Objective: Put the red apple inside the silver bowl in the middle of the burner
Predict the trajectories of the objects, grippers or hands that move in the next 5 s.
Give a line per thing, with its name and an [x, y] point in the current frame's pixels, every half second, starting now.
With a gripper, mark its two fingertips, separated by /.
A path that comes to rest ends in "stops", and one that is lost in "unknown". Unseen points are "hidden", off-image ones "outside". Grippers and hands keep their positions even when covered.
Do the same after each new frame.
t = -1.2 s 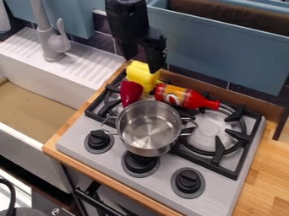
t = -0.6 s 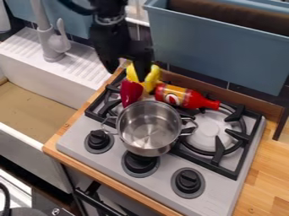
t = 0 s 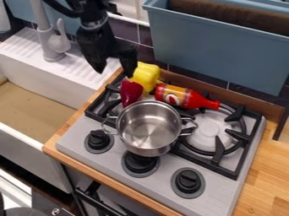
dark red apple piece: [131, 93] [131, 93] [131, 93] [131, 93] [130, 93] [129, 93] [133, 92] [137, 89] [142, 87] [143, 102] [144, 118]
black robot gripper: [100, 74]/[130, 78] [106, 82]/[134, 87] [110, 88]/[138, 92] [114, 95]/[142, 97] [116, 98]/[144, 101] [116, 98]/[141, 101] [119, 97]/[145, 101] [124, 96]/[150, 100] [128, 94]/[155, 100] [129, 109]/[156, 115] [131, 123]/[157, 131]

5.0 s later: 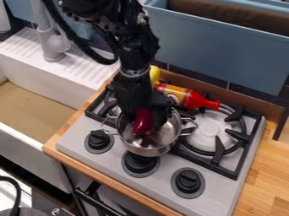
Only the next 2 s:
black robot gripper: [131, 123]/[157, 131] [128, 117]/[159, 126] [125, 98]/[157, 107] [118, 78]/[150, 85] [110, 61]/[143, 68]

